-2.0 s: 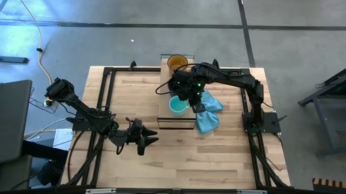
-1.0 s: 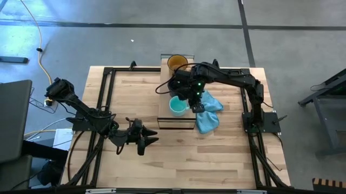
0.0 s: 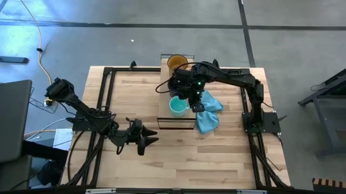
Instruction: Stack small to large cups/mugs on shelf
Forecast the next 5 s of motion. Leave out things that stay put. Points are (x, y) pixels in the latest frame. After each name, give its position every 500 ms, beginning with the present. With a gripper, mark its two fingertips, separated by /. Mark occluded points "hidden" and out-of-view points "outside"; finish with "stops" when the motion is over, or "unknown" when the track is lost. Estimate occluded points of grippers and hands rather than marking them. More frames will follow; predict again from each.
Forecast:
robot's left gripper: (157, 133)/(159, 139) (157, 133)/(159, 139) (157, 133)/(159, 139) (157, 133)/(159, 139) (158, 133)/(159, 139) (158, 133)/(159, 138) (158, 133)/(159, 138) (158, 131)/(159, 136) (154, 121)/(156, 127) (137, 101)/(138, 108) (123, 94)/(122, 101)
robot's right gripper: (190, 108)/(189, 105) (191, 109)/(189, 104) (192, 109)/(190, 102) (201, 103)/(199, 96) (226, 97)/(224, 89) (254, 92)/(250, 83) (272, 89)/(268, 79) (251, 97)/(248, 87) (249, 103)/(245, 94) (246, 101)/(242, 92) (243, 94)/(241, 86)

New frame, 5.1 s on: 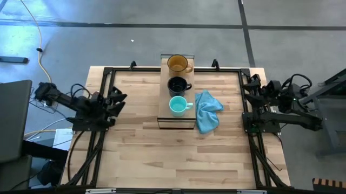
robot's left gripper: (127, 95)/(126, 102) (141, 97)/(140, 103) (133, 97)/(132, 103) (131, 98)/(130, 103) (135, 104)/(135, 109) (137, 108)/(136, 114) (138, 111)/(138, 116) (134, 123)/(130, 129) (135, 120)/(132, 127) (137, 115)/(135, 122) (137, 111)/(137, 118)
robot's right gripper: (242, 94)/(240, 86) (237, 95)/(235, 87) (237, 95)/(235, 87) (238, 92)/(235, 85) (235, 93)/(233, 87) (234, 94)/(231, 88) (230, 97)/(228, 91) (230, 97)/(228, 92) (228, 102)/(226, 97) stops

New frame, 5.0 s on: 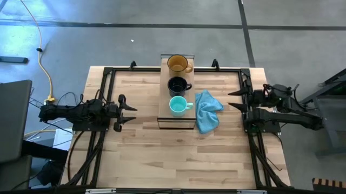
robot's right gripper: (227, 103)/(227, 95) (229, 113)/(227, 104) (227, 111)/(226, 103) (228, 111)/(228, 102) (219, 114)/(219, 106) (214, 109)/(214, 102) (215, 111)/(215, 104) (215, 114)/(215, 107) stops

